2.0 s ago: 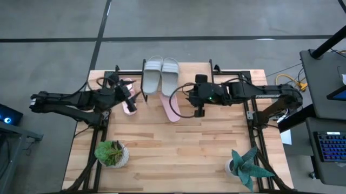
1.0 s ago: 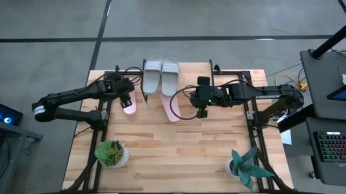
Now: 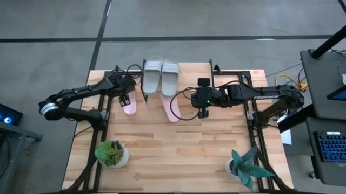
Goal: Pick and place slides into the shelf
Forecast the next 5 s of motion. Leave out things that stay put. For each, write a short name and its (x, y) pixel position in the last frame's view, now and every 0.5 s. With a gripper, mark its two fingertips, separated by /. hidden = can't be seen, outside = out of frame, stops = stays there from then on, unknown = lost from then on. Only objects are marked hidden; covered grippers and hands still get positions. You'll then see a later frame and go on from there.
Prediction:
pink slide sandal: (129, 96) (129, 96) (125, 96) (118, 96) (117, 93) (122, 96) (131, 100) (141, 102) (152, 105) (159, 102) (161, 101)
robot's left gripper: (122, 86)/(125, 93) (121, 85)/(123, 92) (120, 90)/(120, 90) (112, 91)/(112, 91) (115, 85)/(115, 85) (126, 85)/(126, 85) (135, 91)/(135, 91) (146, 92)/(146, 92) (158, 95)/(158, 96) (165, 93)/(165, 93) (167, 91)/(167, 91)
robot's right gripper: (192, 99)/(192, 95) (192, 98)/(192, 95) (191, 98)/(191, 95) (190, 98)/(190, 95) (188, 96)/(188, 94) (185, 102)/(185, 100) (182, 108)/(180, 103) (177, 107)/(175, 96) (176, 104)/(174, 94) (177, 105)/(175, 96) (177, 104)/(176, 98)

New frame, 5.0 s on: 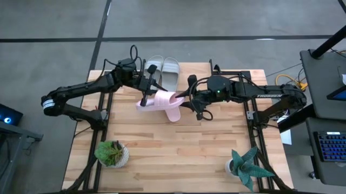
pink slide sandal: (161, 101) (162, 100) (168, 86) (182, 79) (197, 72) (202, 72) (204, 73) (203, 75) stops
robot's left gripper: (167, 91)/(167, 91) (167, 91)/(167, 91) (156, 76)/(156, 84) (141, 70)/(143, 79) (144, 74)/(146, 82) stops
robot's right gripper: (177, 104)/(176, 98) (177, 102)/(177, 101) (180, 94)/(180, 93) (191, 82)/(191, 81) (200, 80)/(201, 80) (204, 81)/(204, 80) (204, 82)/(204, 82) (203, 86)/(203, 85) (200, 91)/(201, 86) (200, 98)/(202, 92) (200, 99)/(201, 92)

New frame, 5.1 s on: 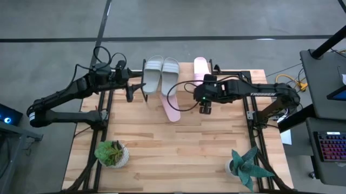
robot's left gripper: (143, 75)/(145, 83) (144, 79)/(146, 87) (153, 99)/(153, 107) (160, 104)/(160, 112) (163, 108)/(162, 115) (167, 110)/(165, 116) (167, 111)/(164, 116) (166, 109)/(165, 113) (169, 110)/(167, 114) (171, 107)/(170, 111) (172, 110)/(172, 111)
robot's right gripper: (199, 97)/(200, 90) (197, 94)/(198, 86) (197, 94)/(198, 86) (203, 86)/(205, 78) (215, 85)/(215, 84) (217, 86)/(218, 85) stops

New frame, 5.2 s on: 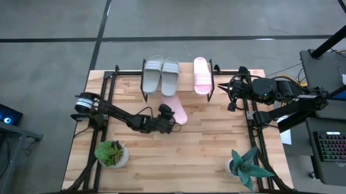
pink slide sandal: (174, 107) (178, 112) (173, 105) (160, 85) (158, 83) (160, 87) (162, 92) (162, 90) (170, 80) (182, 69) (192, 69)
robot's left gripper: (174, 113)/(173, 114) (175, 115)/(175, 117) (164, 105)/(164, 107) (149, 86)/(150, 87) (145, 83)/(145, 84) (146, 87)/(146, 88) (149, 91)/(149, 92) (149, 89)/(149, 91) (146, 84)/(147, 95) (131, 72)/(137, 84) (128, 67)/(137, 76)
robot's right gripper: (217, 86)/(218, 85) (217, 87)/(217, 86) (208, 101)/(208, 100) (188, 111)/(186, 105) (184, 108)/(181, 104) (183, 104)/(181, 102) (182, 103)/(180, 102) (181, 102)/(181, 102) (182, 101)/(182, 100) (188, 93)/(188, 93) (193, 87)/(193, 87)

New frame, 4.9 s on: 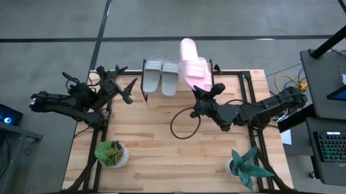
pink slide sandal: (195, 67) (185, 78) (188, 71) (187, 73) (187, 76) (187, 77) stops
robot's left gripper: (128, 67)/(136, 77) (127, 66)/(136, 75) (128, 67)/(137, 76) (128, 67)/(137, 76) (128, 67)/(137, 76) (128, 67)/(137, 76) (128, 67)/(137, 76) (128, 68)/(138, 76) (128, 68)/(138, 76) (136, 74)/(143, 83) (135, 115)/(135, 116)
robot's right gripper: (193, 87)/(193, 87) (187, 92)/(187, 92) (187, 85)/(187, 85) (185, 86)/(185, 85) (186, 90)/(186, 90) (186, 95)/(186, 95) (187, 94)/(187, 94) (187, 96)/(189, 91) (185, 100)/(187, 91) (180, 93)/(183, 85) (184, 102)/(185, 97)

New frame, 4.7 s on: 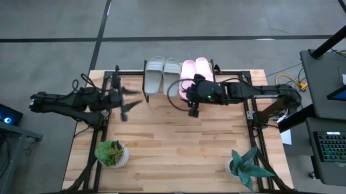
robot's left gripper: (141, 89)/(143, 97) (132, 116)/(131, 116) (134, 109)/(134, 109) (131, 105)/(131, 105) (136, 112)/(136, 112) (136, 112)/(136, 112) (136, 112)/(136, 112) (136, 113)/(136, 113) (136, 120)/(136, 120) stops
robot's right gripper: (181, 97)/(182, 91) (186, 102)/(187, 98) (187, 103)/(188, 100) (187, 103)/(188, 101) (186, 105)/(186, 102) (191, 113)/(191, 111) (212, 112)/(212, 110) (220, 110)/(220, 110) (219, 113)/(219, 113) stops

